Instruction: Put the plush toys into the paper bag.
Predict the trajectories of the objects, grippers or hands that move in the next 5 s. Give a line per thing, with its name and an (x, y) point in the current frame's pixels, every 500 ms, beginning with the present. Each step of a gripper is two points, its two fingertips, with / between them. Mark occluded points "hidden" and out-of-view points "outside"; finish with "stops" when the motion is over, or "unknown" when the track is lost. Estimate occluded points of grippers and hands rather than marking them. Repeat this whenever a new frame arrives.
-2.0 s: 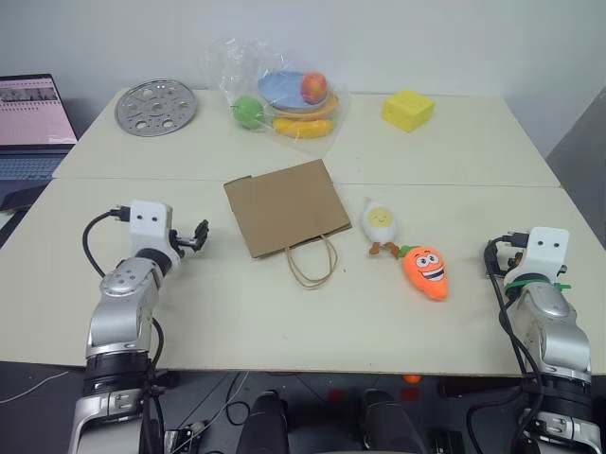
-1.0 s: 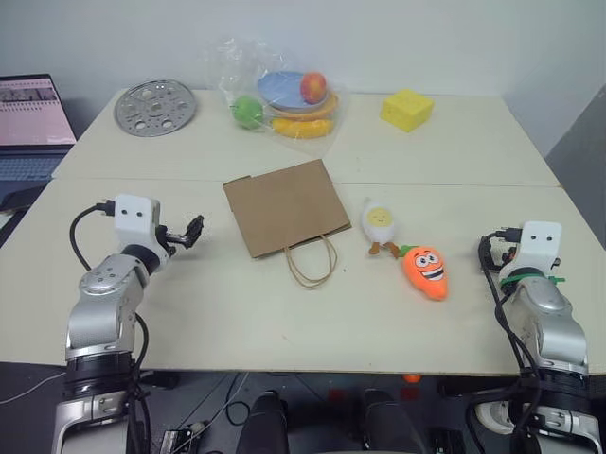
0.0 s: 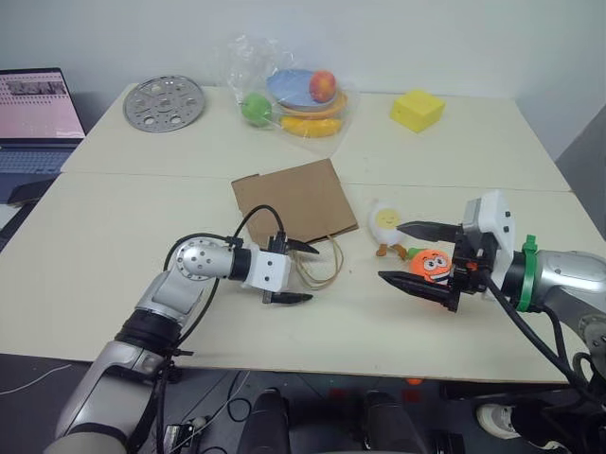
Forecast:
brown paper bag: (294, 205) (295, 204) (294, 210) (284, 209) (282, 209) (282, 209) (283, 204) (284, 202) (281, 203) (279, 199) (271, 184)
left gripper: (313, 297)/(320, 253) (320, 276)/(326, 256) (322, 270)/(323, 266) (294, 274)/(298, 267) (292, 281)/(296, 267) (299, 280)/(301, 270) (299, 233)/(298, 226) (297, 202)/(295, 198) (293, 196)/(291, 191) (271, 151)/(268, 146) (233, 54)/(229, 49)
right gripper: (378, 273)/(396, 227) (383, 261)/(406, 220) (385, 255)/(410, 217) (386, 251)/(409, 214) (386, 250)/(409, 214) (385, 250)/(408, 216) (343, 248)/(365, 219) (308, 239)/(320, 225) (299, 222)/(304, 218) (284, 224)/(291, 218) (289, 227)/(296, 221)

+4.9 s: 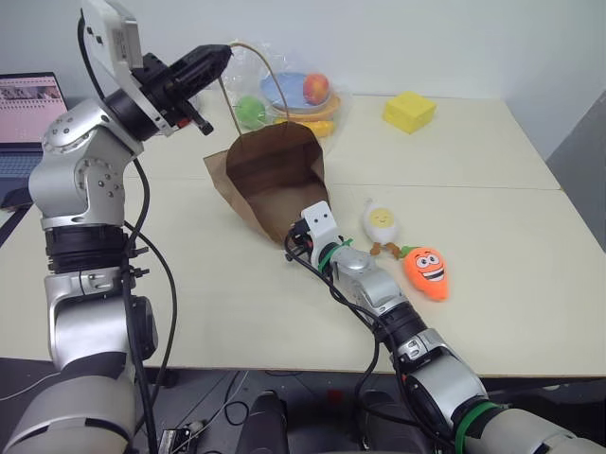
brown paper bag: (270, 184) (275, 186) (282, 189) (285, 185) (288, 181) (286, 181) (284, 180) (289, 179) (282, 179) (284, 180) (289, 183)
orange carrot plush toy: (425, 271) (425, 271) (425, 271) (425, 271) (425, 271) (431, 264) (418, 255) (321, 203) (302, 193) (276, 188) (287, 204)
left gripper: (232, 52)/(228, 47) (235, 60)/(231, 55) (245, 85)/(240, 81) (256, 105)/(252, 100) (268, 124)/(264, 119) (268, 123)/(265, 119) (266, 124)/(262, 120) (272, 121)/(268, 116) (283, 117)/(279, 113) (290, 112)/(286, 107) (288, 112)/(284, 107)
right gripper: (288, 227)/(294, 221) (293, 225)/(300, 219) (308, 229)/(318, 223) (362, 259)/(386, 249) (416, 288)/(454, 274) (423, 280)/(449, 268) (421, 270)/(437, 261) (334, 219)/(347, 207) (311, 202)/(321, 188) (280, 196)/(290, 180) (283, 198)/(307, 175)

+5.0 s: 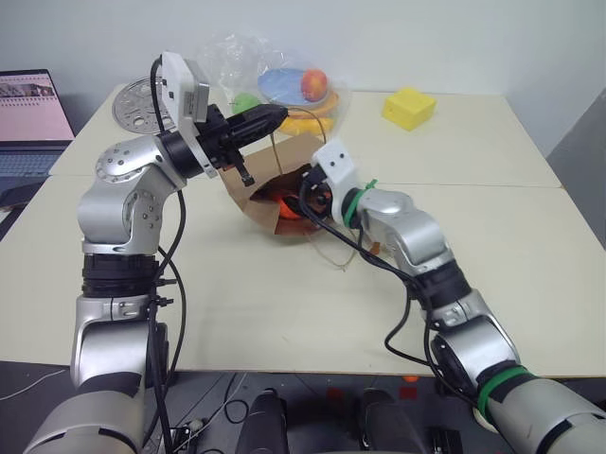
orange carrot plush toy: (287, 204) (287, 204) (287, 204) (286, 204) (284, 205) (282, 200) (278, 201) (278, 200) (275, 201) (275, 201) hidden
white and yellow egg plush toy: (380, 226) (380, 226) (377, 225) (373, 223) (337, 208) (314, 191) (306, 194) (308, 197) (306, 197) (306, 198) hidden
left gripper: (288, 112)/(284, 107) (286, 113)/(282, 109) (291, 115)/(287, 111) (290, 116)/(286, 112) (290, 117)/(286, 112) (291, 120)/(287, 115) (292, 122)/(289, 118) (293, 123)/(289, 118) (294, 124)/(290, 120) (295, 125)/(291, 120) (287, 120)/(283, 116)
right gripper: (283, 198)/(307, 175) (355, 217)/(388, 192) (362, 236)/(398, 214) (374, 231)/(383, 222) (342, 217)/(353, 207) (318, 199)/(327, 188) (310, 203)/(320, 189) (315, 204)/(337, 183) (334, 238)/(357, 218) (333, 245)/(350, 234) (335, 220)/(342, 214)

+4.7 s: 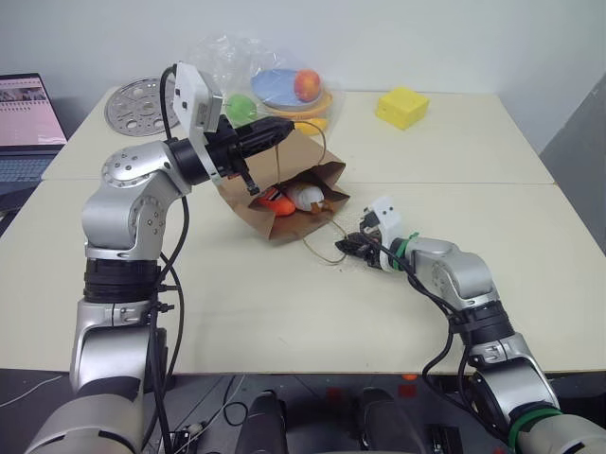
brown paper bag: (282, 186) (284, 197) (286, 208) (285, 211) (286, 210) (286, 210) (286, 210) (287, 210) (292, 209) (307, 215) (325, 232)
left gripper: (294, 125)/(291, 120) (282, 118)/(279, 113) (270, 110)/(267, 106) (279, 145)/(273, 137) (285, 156)/(276, 144) (276, 174)/(258, 151) (252, 210)/(230, 179) (252, 222)/(226, 192) (256, 214)/(240, 198) (260, 210)/(254, 201) (270, 221)/(264, 201)
right gripper: (335, 243)/(345, 236) (334, 205)/(341, 199) (333, 167)/(337, 163) (329, 164)/(333, 160) (322, 166)/(328, 162) (322, 165)/(333, 156) (331, 161)/(350, 139) (324, 187)/(335, 146) (330, 199)/(337, 148) (355, 189)/(363, 139) (389, 180)/(393, 130)

